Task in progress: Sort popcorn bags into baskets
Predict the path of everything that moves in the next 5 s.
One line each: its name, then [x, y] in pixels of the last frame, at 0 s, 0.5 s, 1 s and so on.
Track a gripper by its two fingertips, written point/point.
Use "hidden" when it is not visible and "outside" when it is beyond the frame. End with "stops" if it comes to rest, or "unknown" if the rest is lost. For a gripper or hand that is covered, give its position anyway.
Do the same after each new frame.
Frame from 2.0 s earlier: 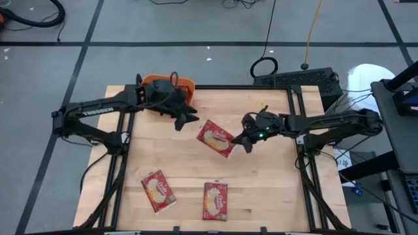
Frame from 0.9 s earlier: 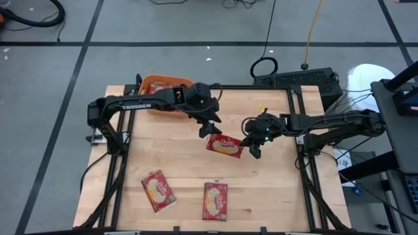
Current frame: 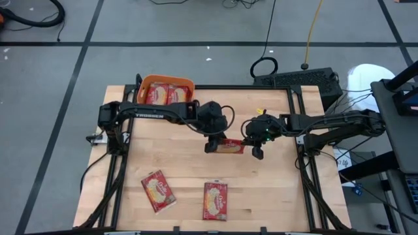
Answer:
red popcorn bag: [227, 146] [227, 147] [227, 146] [227, 146] [227, 146] [228, 144] [220, 125] [197, 89] [183, 72] [179, 76] [180, 86]
robot's left gripper: [226, 138]/[225, 144] [225, 142]/[225, 142] [224, 139]/[224, 145] [222, 142]/[223, 147] [223, 143]/[223, 145] [223, 144]/[223, 145] [219, 128]/[219, 130] [192, 91]/[193, 92] [172, 71]/[174, 72] [177, 77]/[178, 77] [177, 90]/[178, 90]
robot's right gripper: [241, 143]/[241, 143] [241, 143]/[241, 143] [241, 142]/[241, 142] [240, 142]/[240, 142] [240, 142]/[240, 142] [241, 138]/[242, 132] [255, 123]/[257, 117] [261, 118]/[263, 112] stops

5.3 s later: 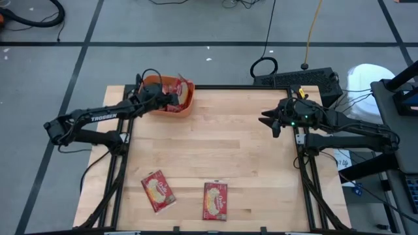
red popcorn bag: [159, 191] [159, 191] [159, 191] [159, 191] [159, 191] [159, 191] [159, 191] [159, 191] [159, 191] [163, 193] [172, 184]
robot's left gripper: [177, 95]/[178, 95] [175, 97]/[176, 97] [173, 99]/[177, 98] [170, 91]/[177, 91] [172, 88]/[179, 89] [169, 126]/[176, 129] [155, 153]/[163, 158] [155, 165]/[162, 169] [155, 168]/[160, 171] [159, 172]/[159, 172] [173, 164]/[173, 165]
robot's right gripper: [259, 119]/[262, 114] [254, 118]/[257, 113] [251, 118]/[254, 113] [251, 118]/[254, 114] [251, 119]/[254, 115] [252, 128]/[254, 123] [252, 128]/[254, 123] [250, 121]/[253, 122] [233, 125]/[235, 126] [221, 134]/[223, 134] [221, 132]/[223, 133]

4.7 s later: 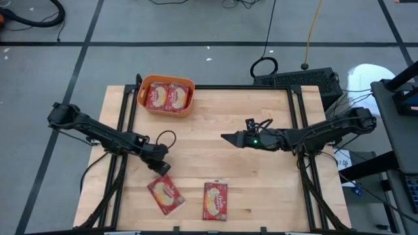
red popcorn bag: [166, 195] [176, 177] [178, 175] [178, 174] [179, 173] [179, 171] [187, 170] [207, 157] [221, 172] [224, 170] [224, 167]
robot's left gripper: [165, 173]/[165, 173] [177, 158]/[177, 158] [178, 156]/[178, 156] [179, 155]/[179, 155] [180, 155]/[180, 155] [182, 156]/[182, 156] [177, 154]/[177, 158] [185, 137]/[184, 142] [209, 141]/[207, 153] [222, 156]/[219, 165] [222, 158]/[222, 160]
robot's right gripper: [221, 134]/[223, 134] [220, 139]/[222, 138] [195, 164]/[198, 158] [185, 170]/[187, 164] [186, 172]/[187, 168] [185, 172]/[185, 171] [194, 168]/[194, 168] [214, 156]/[214, 155] [227, 168]/[227, 167] [230, 166]/[230, 166] [231, 163]/[231, 163]

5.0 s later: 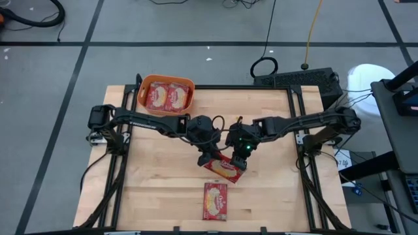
red popcorn bag: [224, 167] [220, 164] [212, 156] [206, 115] [213, 93] [219, 93] [224, 94] [221, 99] [210, 114] [208, 124] [208, 123]
robot's left gripper: [222, 158]/[222, 160] [219, 156]/[218, 157] [206, 145]/[206, 146] [194, 108]/[194, 110] [197, 88]/[197, 89] [207, 87]/[206, 88] [210, 89]/[210, 91] [204, 96]/[203, 103] [193, 104]/[193, 111] [202, 117]/[201, 122] [206, 120]/[205, 123]
robot's right gripper: [231, 163]/[231, 163] [226, 159]/[227, 157] [228, 138]/[230, 132] [232, 124]/[232, 119] [225, 113]/[225, 107] [229, 101]/[229, 96] [230, 98]/[230, 97] [228, 100]/[228, 100] [216, 117]/[216, 116] [214, 125]/[214, 125] [214, 124]/[214, 124]

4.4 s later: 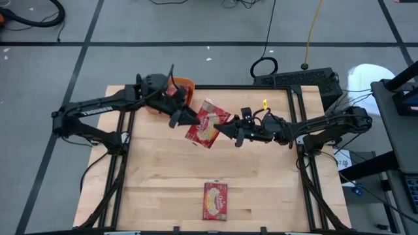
red popcorn bag: [208, 124] [208, 123] [208, 123] [204, 117] [191, 105] [175, 95] [161, 88] [155, 87] [155, 94] stops
robot's left gripper: [200, 118]/[200, 123] [205, 119]/[205, 122] [206, 121]/[205, 122] [202, 116]/[202, 117] [191, 104]/[191, 105] [168, 90]/[169, 90] [152, 78]/[154, 78] [154, 85]/[156, 85] [155, 93]/[157, 93] [156, 91]/[159, 91] [153, 92]/[159, 91]
robot's right gripper: [215, 125]/[215, 124] [214, 124]/[215, 124] [215, 124]/[215, 123] [215, 122]/[216, 119] [220, 123]/[222, 119] [223, 125]/[226, 121] stops

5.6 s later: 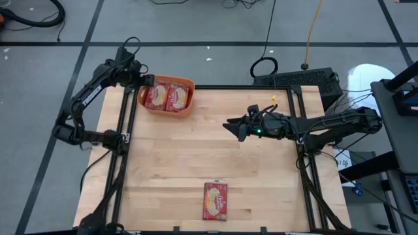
red popcorn bag: [215, 201] [215, 201] [215, 201] [215, 201] [215, 201] [215, 201] [215, 201] [215, 201] [215, 202] [206, 192] [204, 165]
robot's left gripper: [146, 84]/[153, 84] [148, 100]/[155, 101] [150, 97]/[155, 98] [150, 99]/[154, 100] [154, 94]/[157, 95] [158, 110]/[161, 113] [151, 128]/[152, 130] [153, 138]/[154, 140] [158, 142]/[159, 145] [167, 148]/[168, 151] [183, 146]/[185, 153]
robot's right gripper: [223, 124]/[227, 121] [224, 126]/[228, 122] [224, 131]/[227, 129] [224, 134]/[227, 132] [226, 154]/[230, 151] [226, 185]/[233, 183] [223, 191]/[231, 189] [221, 189]/[229, 188] [222, 189]/[226, 189] [213, 178]/[213, 178] [210, 159]/[210, 159]

